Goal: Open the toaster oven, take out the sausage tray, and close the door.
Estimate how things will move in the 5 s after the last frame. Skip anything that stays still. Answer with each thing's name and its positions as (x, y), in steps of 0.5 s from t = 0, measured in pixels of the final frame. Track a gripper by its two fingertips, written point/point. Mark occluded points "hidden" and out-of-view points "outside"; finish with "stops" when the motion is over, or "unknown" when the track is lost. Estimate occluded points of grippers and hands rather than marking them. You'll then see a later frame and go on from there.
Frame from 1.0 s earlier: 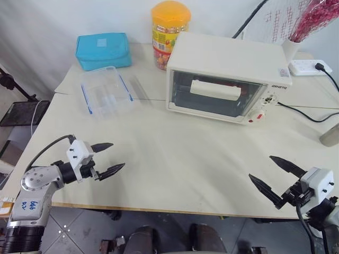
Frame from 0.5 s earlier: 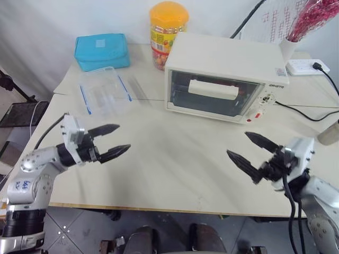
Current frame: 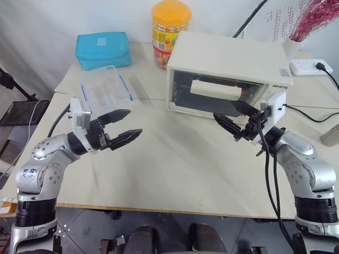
glass toaster oven door: (213, 96) (213, 98) (211, 107) (209, 116) (206, 131) (202, 133) (200, 133) (198, 133) (194, 133) (194, 131) (197, 130)
metal baking tray: (213, 85) (213, 85) (215, 84) (216, 83) (217, 83) (211, 83) (210, 83) (208, 83) (204, 83) (204, 88) (206, 98)
red skewered sausage: (228, 83) (228, 83) (229, 84) (230, 85) (231, 85) (225, 85) (225, 84) (222, 84) (219, 85) (221, 94) (223, 107)
red skewered sausage: (231, 89) (231, 89) (232, 90) (233, 90) (235, 90) (229, 89) (228, 89) (226, 89) (222, 90) (224, 100) (227, 113)
left gripper: (131, 111)/(142, 129) (134, 112)/(145, 128) (154, 104)/(160, 114) (175, 97)/(176, 100) (177, 121)/(178, 123) (169, 127)/(174, 134) (151, 119)/(164, 137) (159, 108)/(171, 125) (172, 84)/(183, 99) (170, 78)/(182, 92) (167, 77)/(179, 88)
right gripper: (230, 101)/(213, 113) (233, 100)/(214, 114) (231, 115)/(212, 133) (228, 130)/(211, 152) (244, 141)/(227, 162) (234, 109)/(219, 127) (204, 83)/(203, 93) (200, 81)/(200, 91) (196, 82)/(196, 89) (194, 93)/(195, 98) (194, 106)/(195, 112)

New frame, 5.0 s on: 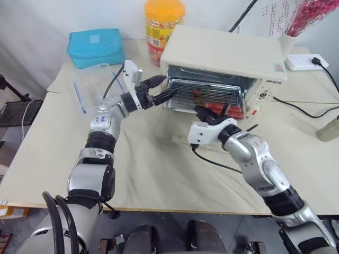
glass toaster oven door: (197, 130) (200, 130) (198, 131) (198, 131) (201, 132) (201, 129) (207, 113) (215, 94) (218, 95) (216, 95) (209, 94)
metal baking tray: (206, 98) (210, 112) (195, 116) (194, 114) (147, 127) (115, 127) (105, 124) (129, 130) (178, 146) (204, 157) (199, 158)
red skewered sausage: (223, 107) (230, 121) (215, 122) (215, 119) (156, 120) (119, 117) (109, 114) (134, 123) (185, 146) (215, 161) (210, 162)
red skewered sausage: (227, 113) (235, 127) (221, 128) (221, 124) (167, 125) (135, 120) (127, 115) (149, 127) (196, 156) (222, 173) (218, 173)
left gripper: (167, 77)/(179, 88) (161, 109)/(159, 112) (174, 110)/(171, 114) (167, 115)/(165, 119) (124, 132)/(123, 136) (98, 138)/(97, 142) (90, 136)/(90, 141) (110, 138)/(109, 143) (154, 144)/(152, 148) (180, 147)/(176, 150) (160, 149)/(158, 151)
right gripper: (194, 106)/(195, 112) (200, 121)/(202, 128) (186, 127)/(189, 132) (190, 125)/(189, 136) (236, 135)/(236, 140) (244, 144)/(244, 146) (240, 120)/(239, 122) (269, 107)/(261, 116) (293, 153)/(272, 176) (299, 167)/(276, 191) (291, 159)/(269, 184)

